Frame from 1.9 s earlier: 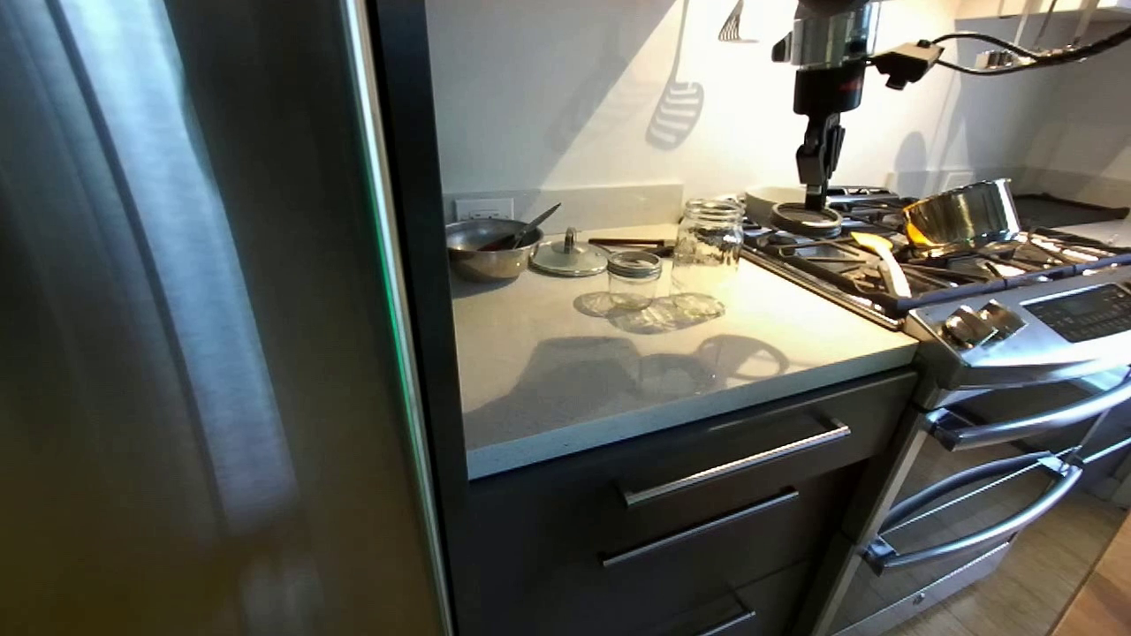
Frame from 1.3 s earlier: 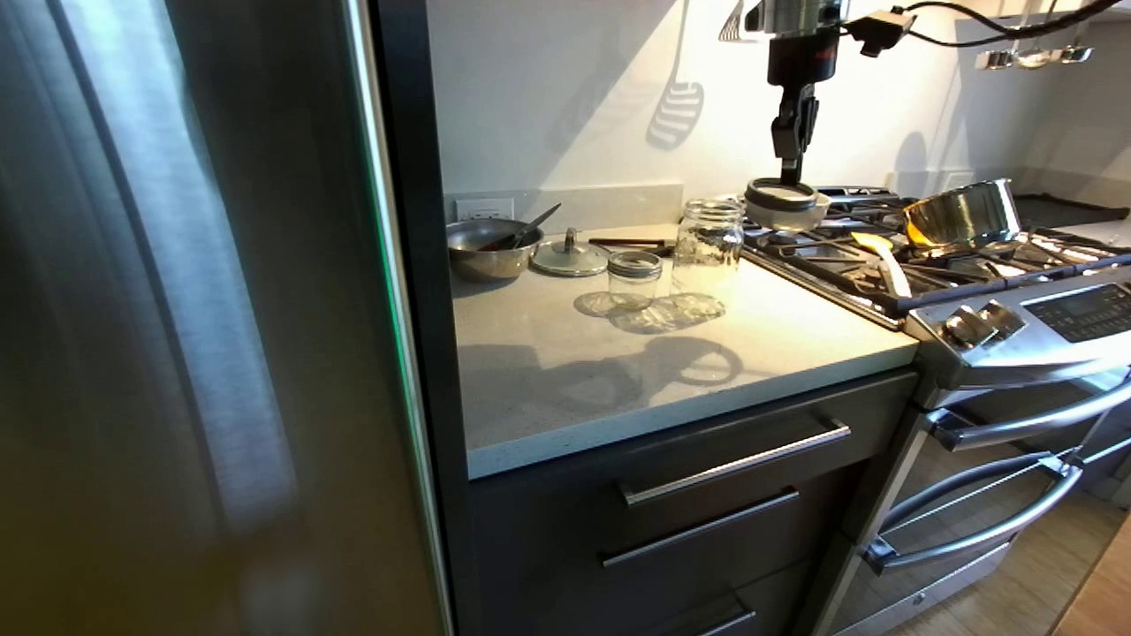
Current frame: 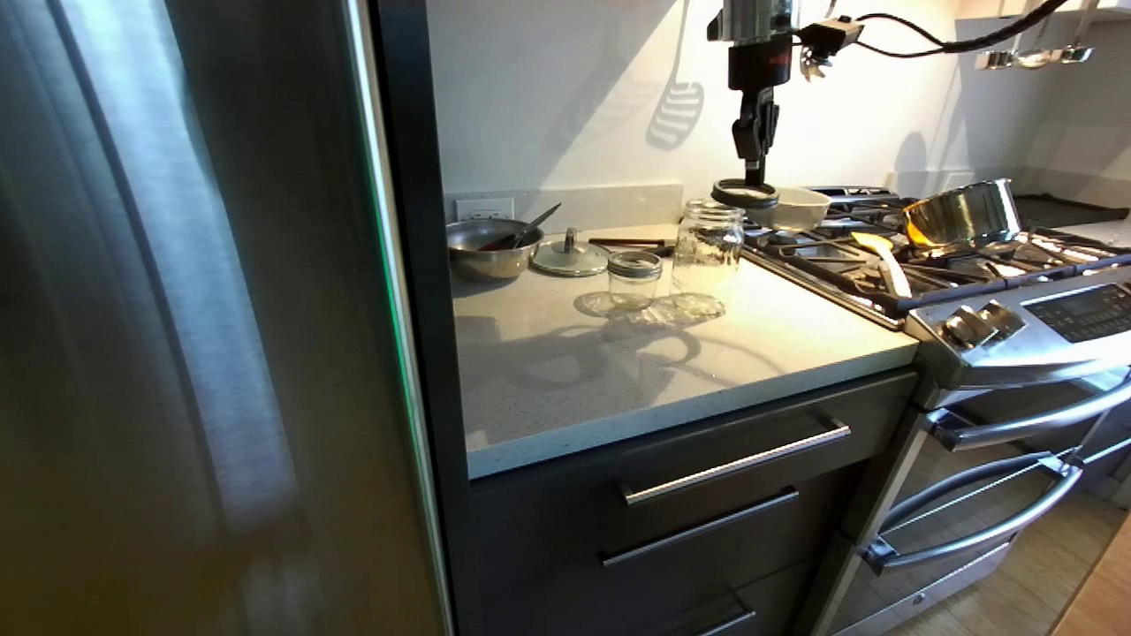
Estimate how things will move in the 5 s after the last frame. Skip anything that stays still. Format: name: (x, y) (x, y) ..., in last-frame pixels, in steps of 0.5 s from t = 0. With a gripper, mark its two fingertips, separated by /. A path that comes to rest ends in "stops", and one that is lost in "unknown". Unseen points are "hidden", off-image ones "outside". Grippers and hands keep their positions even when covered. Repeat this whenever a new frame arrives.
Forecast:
metal jar lid ring: (744, 193) (728, 189) (723, 196) (721, 198) (718, 200) stops
gripper: (757, 184)/(756, 186) (743, 181)/(741, 183) (739, 188)/(737, 189) (737, 191)/(735, 193) (732, 192)/(730, 194) (730, 193)/(728, 194) (730, 196)/(728, 197) (730, 197)/(728, 198) (731, 197)/(728, 199) (737, 191)/(722, 201) (740, 186)/(722, 198)

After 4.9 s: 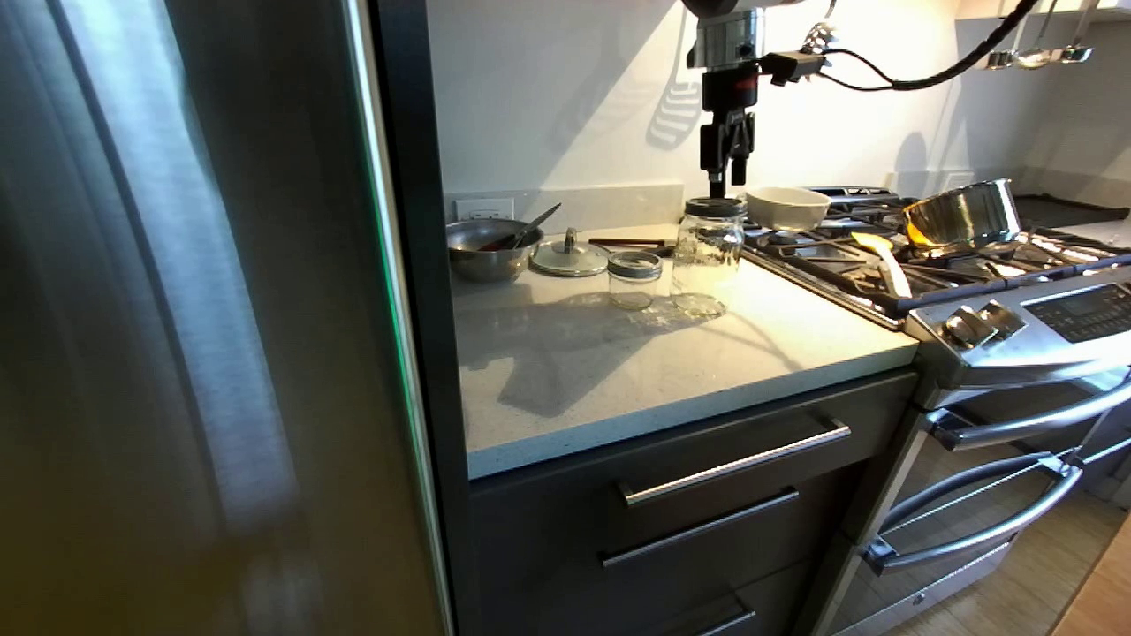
gripper: (739, 186)/(721, 198) (747, 186)/(730, 199) (749, 188)/(734, 201) (751, 190)/(737, 202) (753, 190)/(739, 203) (754, 191)/(741, 204) (755, 191)/(742, 204) (756, 188)/(744, 201) (760, 191)/(748, 204) (762, 176)/(747, 191) (768, 126)/(749, 137)

